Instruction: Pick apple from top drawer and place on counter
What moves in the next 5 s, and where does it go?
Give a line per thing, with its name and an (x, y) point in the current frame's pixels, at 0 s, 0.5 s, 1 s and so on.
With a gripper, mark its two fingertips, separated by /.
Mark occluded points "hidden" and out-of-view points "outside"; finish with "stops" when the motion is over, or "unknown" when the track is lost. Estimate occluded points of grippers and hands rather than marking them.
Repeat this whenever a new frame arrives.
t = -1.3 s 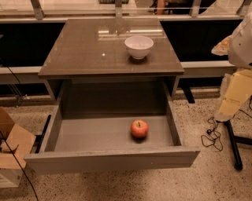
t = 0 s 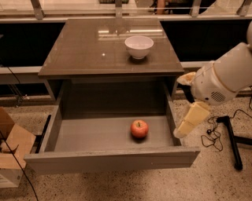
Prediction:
red apple: (139, 129) (139, 129) (139, 129) (139, 129) (139, 129) (139, 128) (137, 126) (136, 125) (138, 109) (142, 87) (141, 58)
robot gripper: (178, 135)/(178, 80) (168, 134)/(171, 82) (157, 133)/(165, 84) (140, 132)/(152, 91) (134, 135)/(146, 104) (132, 139)/(143, 115) (132, 136)/(139, 117) (131, 134)/(136, 118) (133, 119)/(137, 104) (137, 98)/(141, 81) (136, 71)/(140, 53)

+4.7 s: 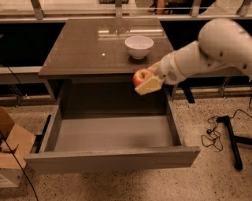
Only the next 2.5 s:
red apple: (143, 79) (136, 53) (122, 35) (109, 41) (102, 49) (99, 57)
robot gripper: (138, 91)/(142, 73) (131, 66)/(135, 47) (117, 48)/(121, 30) (103, 51)/(107, 36) (96, 57)/(100, 43) (92, 63)/(96, 50)

